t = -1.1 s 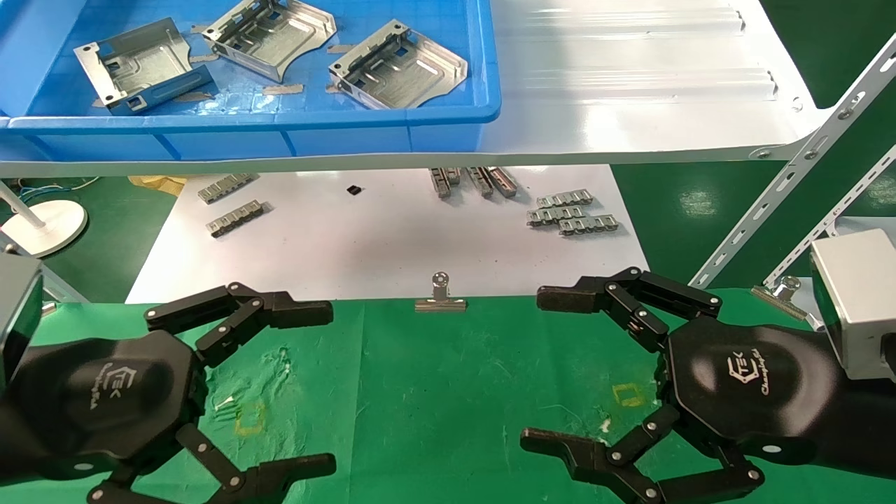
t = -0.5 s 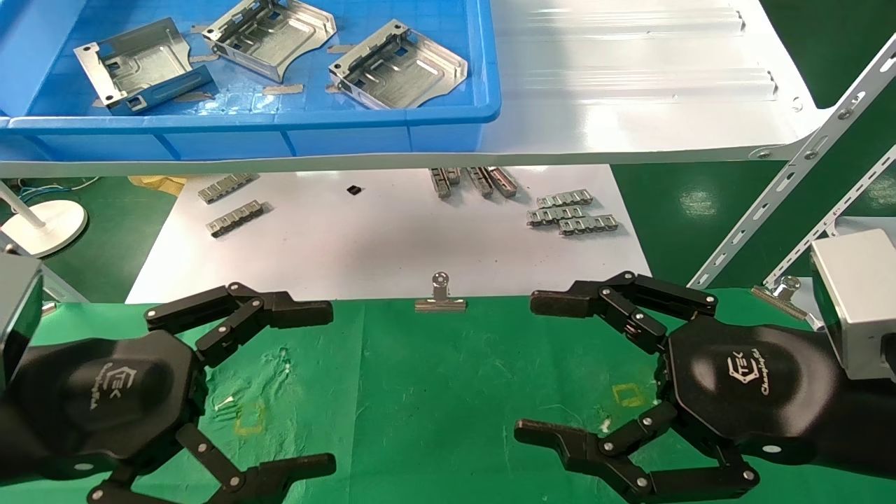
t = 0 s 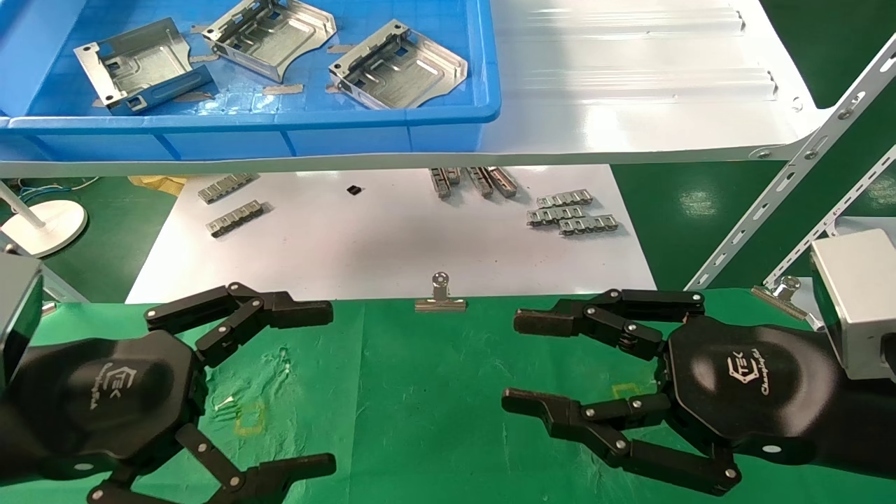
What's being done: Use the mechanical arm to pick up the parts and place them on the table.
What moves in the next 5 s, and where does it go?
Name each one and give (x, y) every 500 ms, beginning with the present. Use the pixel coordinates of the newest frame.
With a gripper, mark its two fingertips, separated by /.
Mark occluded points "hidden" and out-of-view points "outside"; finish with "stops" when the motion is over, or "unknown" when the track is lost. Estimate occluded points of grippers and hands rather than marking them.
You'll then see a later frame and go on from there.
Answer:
stamped silver metal bracket: (272, 35) (272, 35) (272, 35) (272, 35) (272, 35) (272, 35) (272, 35) (281, 30) (330, 3) (339, 175) (284, 245)
robot's left gripper: (327, 443)/(325, 322) (327, 443)/(325, 322) (342, 356)/(329, 250) (328, 68)/(287, 0) outside (258, 8)/outside (249, 9)/outside outside outside (314, 132)/(311, 121) (272, 228)/(271, 217)
robot's right gripper: (512, 406)/(519, 318) (506, 374)/(508, 342) (505, 361)/(506, 354) (505, 361)/(506, 354) (505, 361)/(506, 354) (505, 368)/(507, 348) (509, 396)/(515, 325) (522, 427)/(529, 304) (529, 440)/(537, 297) stops

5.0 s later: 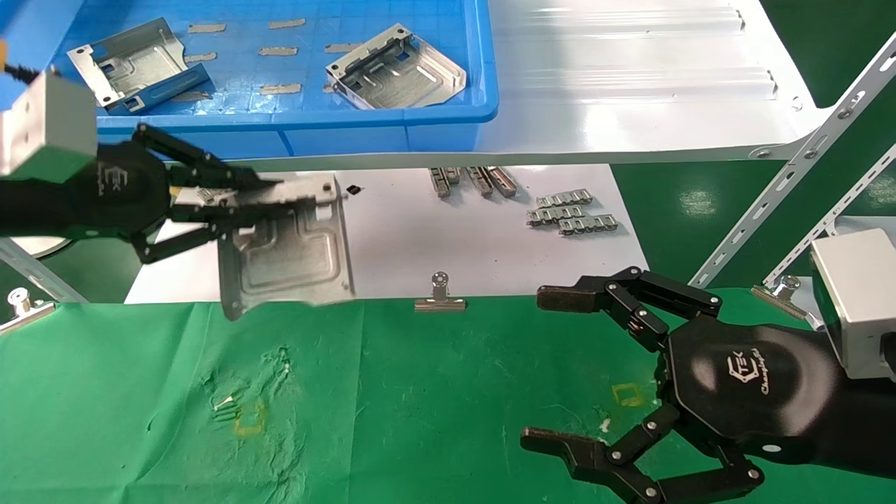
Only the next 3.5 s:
stamped silver metal bracket: (284, 245) (225, 403) (248, 433) (251, 436) stops
robot's left gripper: (272, 228)/(271, 217) (238, 355)/(240, 345) (244, 386)/(246, 374) (255, 351)/(254, 326) (263, 335)/(254, 286) (281, 349)/(271, 283) (307, 358)/(297, 283) (322, 375)/(312, 288)

